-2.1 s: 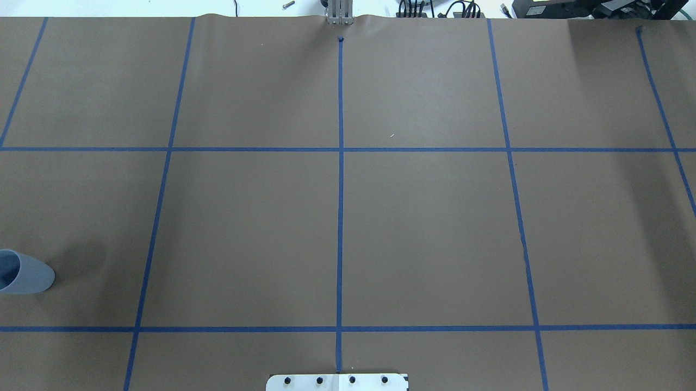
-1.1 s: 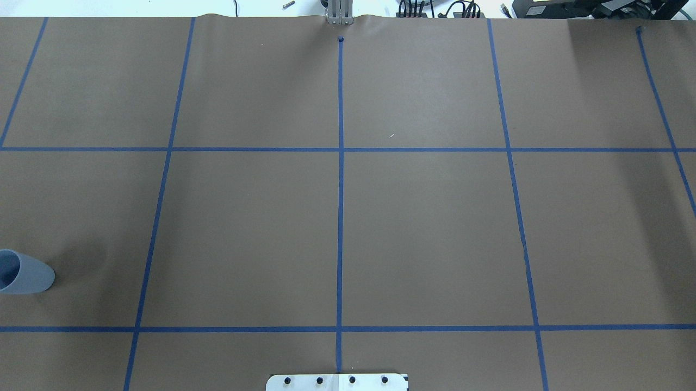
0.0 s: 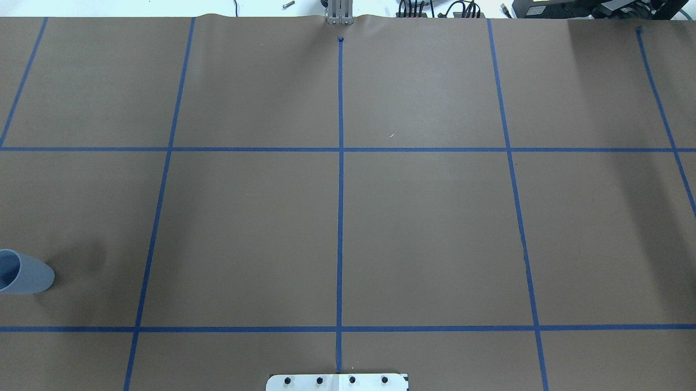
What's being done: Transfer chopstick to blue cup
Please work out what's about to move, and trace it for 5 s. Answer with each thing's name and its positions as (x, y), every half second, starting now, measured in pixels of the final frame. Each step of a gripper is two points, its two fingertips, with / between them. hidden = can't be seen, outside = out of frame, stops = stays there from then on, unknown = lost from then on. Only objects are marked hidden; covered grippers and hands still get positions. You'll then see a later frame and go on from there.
blue cup: (23, 272) (23, 272) (23, 272) (23, 272) (23, 272) (23, 272) (23, 271) (43, 252) (107, 203) (211, 132) (260, 142)
robot's left gripper: outside outside outside outside outside outside/(3, 271) outside/(4, 272) (4, 264)/(6, 264) (79, 204)/(80, 204) (187, 135)/(189, 135) (285, 141)/(286, 140)

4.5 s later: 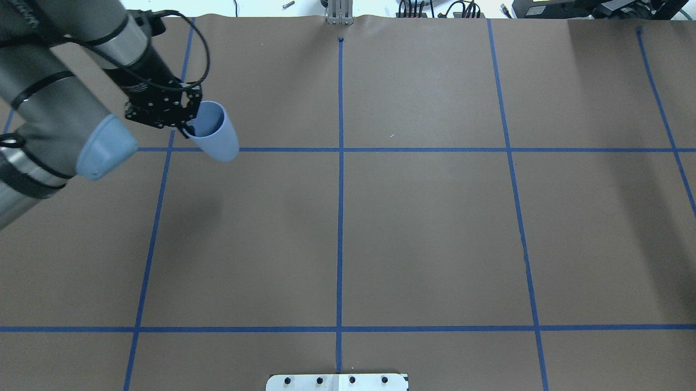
blue cup: (213, 130) (261, 142) (309, 154) (337, 160) (343, 160) stops
robot's left gripper: (190, 135)/(192, 135) (286, 141)/(288, 140) (313, 161)/(315, 161) (318, 162)/(320, 162) (324, 162)/(326, 162) (321, 162)/(328, 160) (295, 149)/(324, 138) (256, 127)/(301, 112) (245, 127)/(290, 111) (241, 126)/(286, 110) (239, 127)/(284, 111)

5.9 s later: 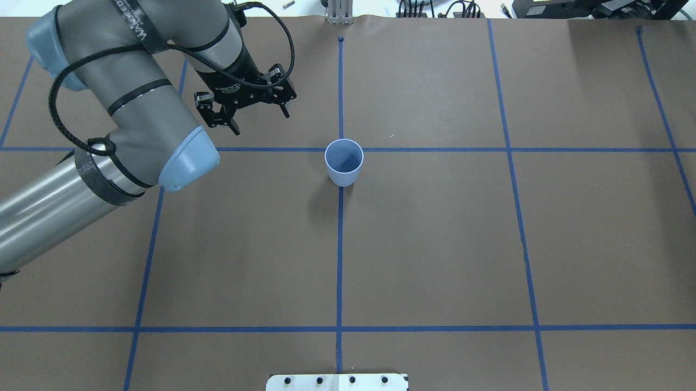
pink chopstick: hidden hidden hidden hidden hidden hidden hidden hidden (415, 76) (380, 97) (357, 113)
robot's left gripper: (240, 129)/(285, 114) (240, 129)/(285, 114) (240, 129)/(285, 114) (241, 129)/(286, 113) (241, 129)/(287, 114) (241, 130)/(286, 115) (230, 134)/(275, 119) (191, 110)/(237, 97) (141, 94)/(188, 86) (128, 95)/(174, 88) (127, 96)/(173, 89)
robot's right gripper: outside outside outside outside outside outside outside outside (425, 23)/(430, 24) (373, 62)/(378, 62) (358, 69)/(362, 69)

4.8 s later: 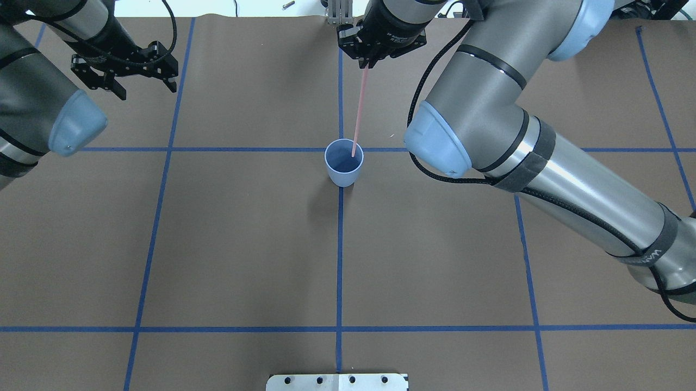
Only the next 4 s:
pink chopstick: (360, 109) (355, 119) (349, 134) stops
robot's left gripper: (127, 95)/(173, 89) (127, 96)/(172, 89) (126, 96)/(172, 90) (124, 96)/(170, 90) (84, 73)/(131, 69) outside/(3, 72) outside outside outside
robot's right gripper: (362, 62)/(366, 62) (351, 86)/(355, 86) (344, 104)/(349, 103) (334, 100)/(368, 94) (449, 53)/(498, 44) (657, 62)/outside outside outside outside

